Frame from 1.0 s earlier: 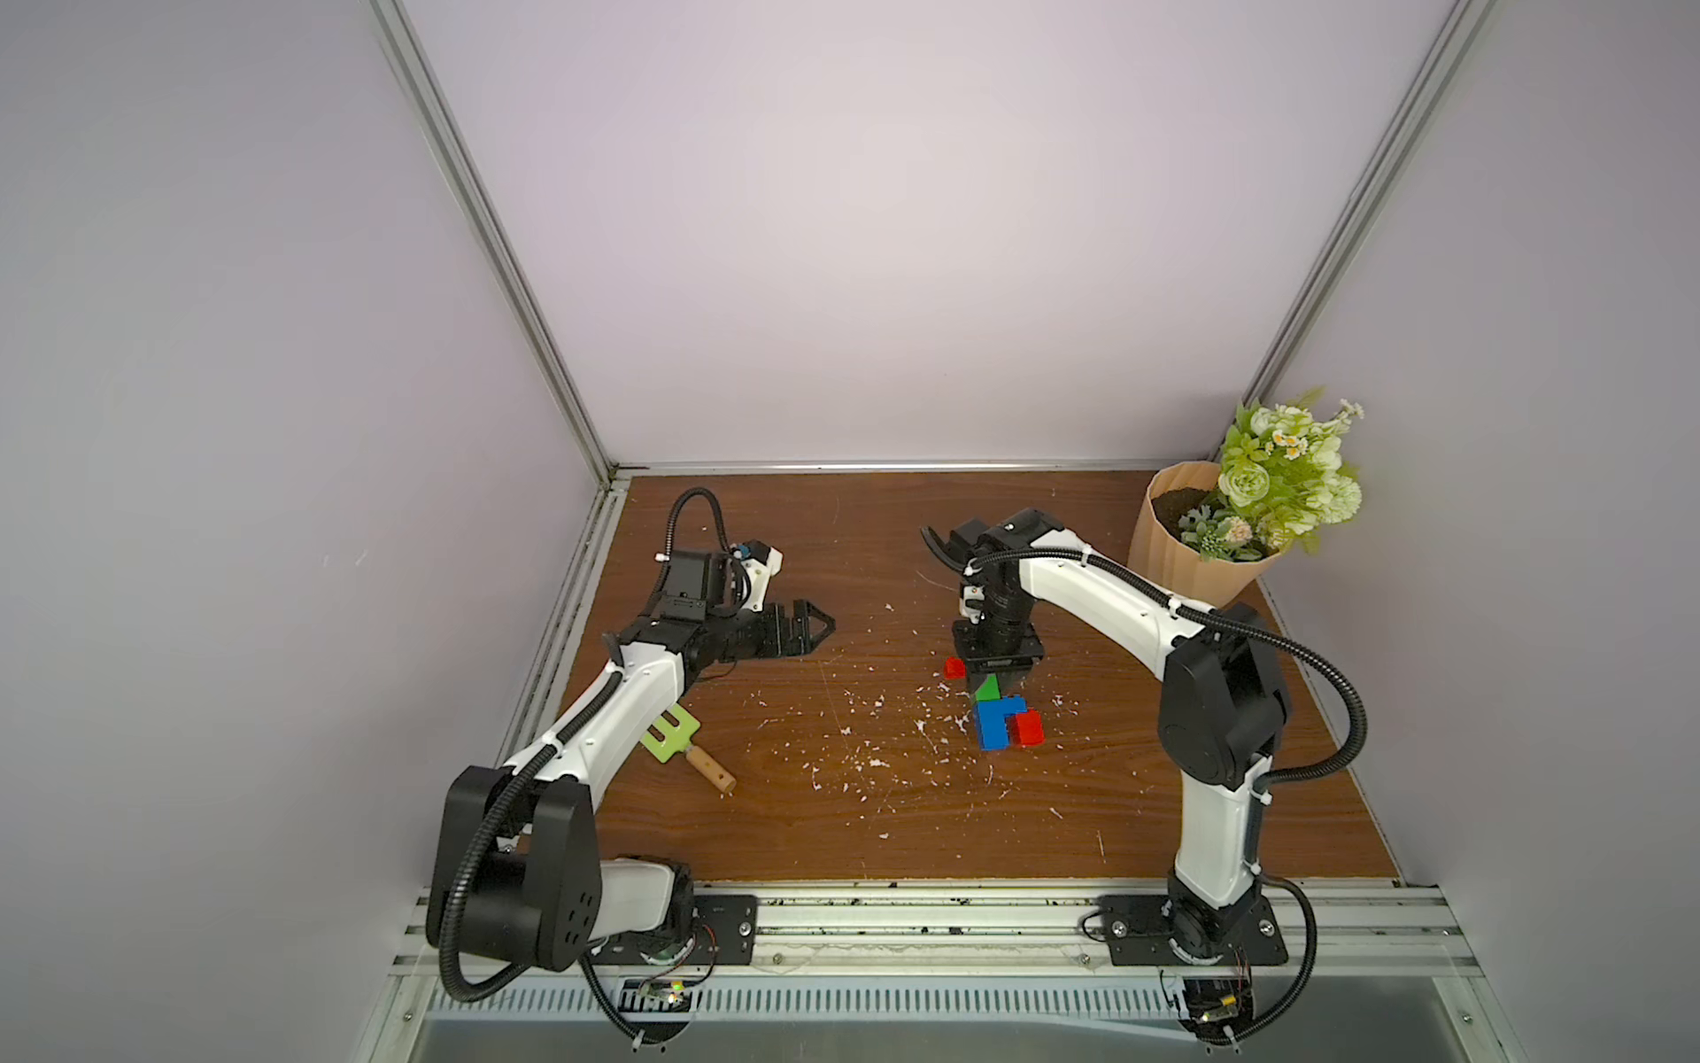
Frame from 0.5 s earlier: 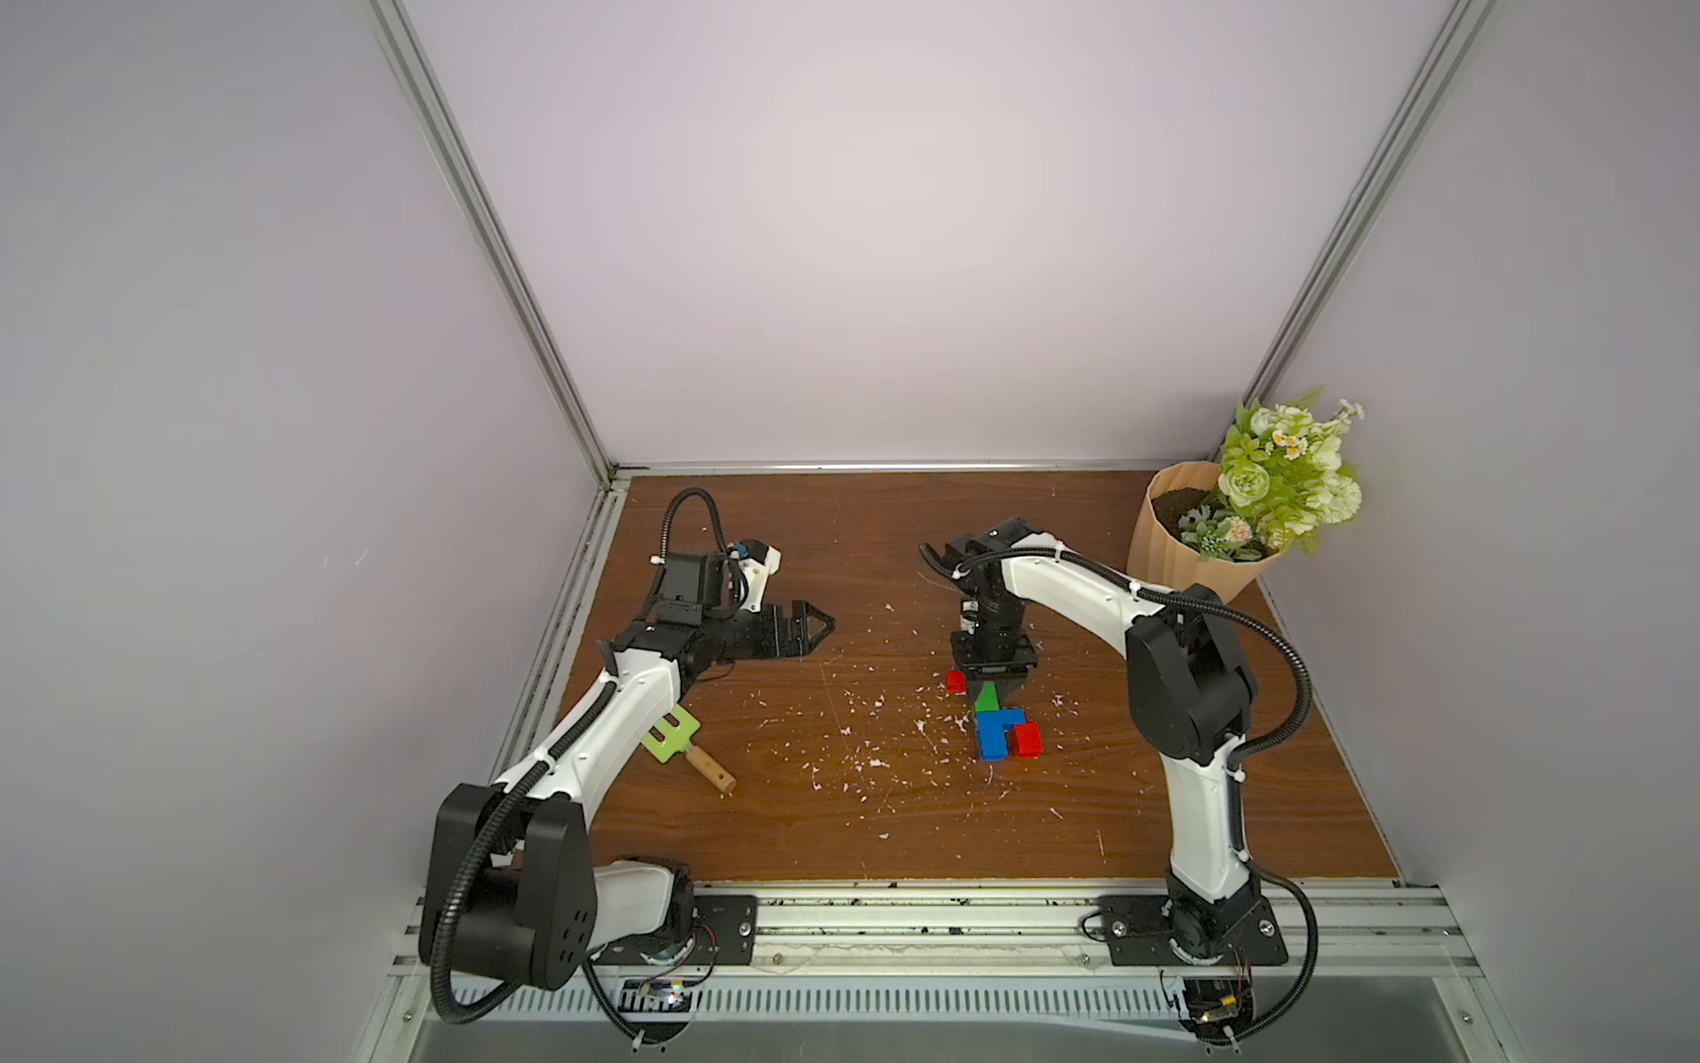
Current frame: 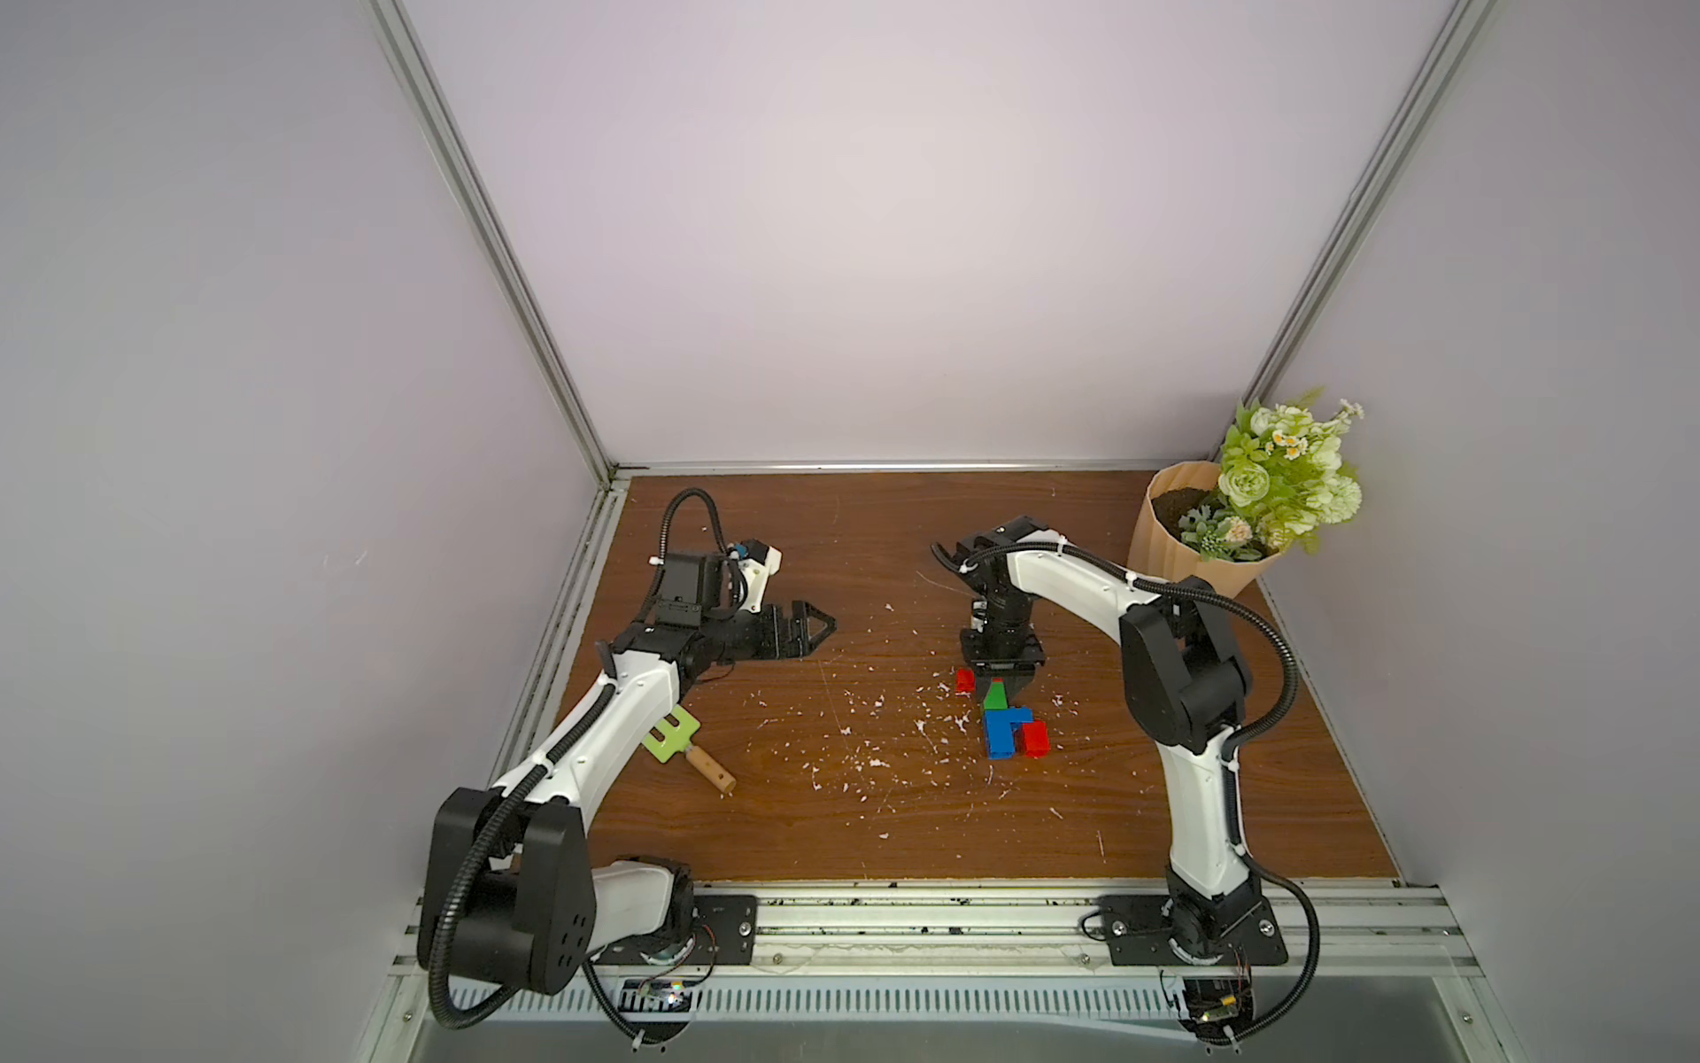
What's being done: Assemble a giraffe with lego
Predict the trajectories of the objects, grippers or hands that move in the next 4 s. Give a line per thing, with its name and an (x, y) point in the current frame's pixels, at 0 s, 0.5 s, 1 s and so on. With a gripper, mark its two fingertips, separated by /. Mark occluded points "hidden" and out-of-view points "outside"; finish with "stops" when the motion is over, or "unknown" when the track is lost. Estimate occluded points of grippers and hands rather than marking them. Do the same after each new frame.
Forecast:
robot's left gripper: (788, 629)/(835, 625) (788, 628)/(835, 624) (788, 629)/(835, 625) (788, 629)/(835, 625) (770, 625)/(822, 620) (722, 586)/(784, 595) (695, 616)/(757, 627) (675, 615)/(738, 618) (672, 613)/(737, 614)
robot's right gripper: (982, 698)/(1004, 698) (986, 703)/(1007, 703) (979, 703)/(1014, 703) (969, 676)/(1011, 679) (969, 600)/(1024, 600) (1038, 583)/(1100, 583) (1111, 593)/(1176, 601) (1117, 628)/(1181, 635) (1112, 609)/(1179, 615)

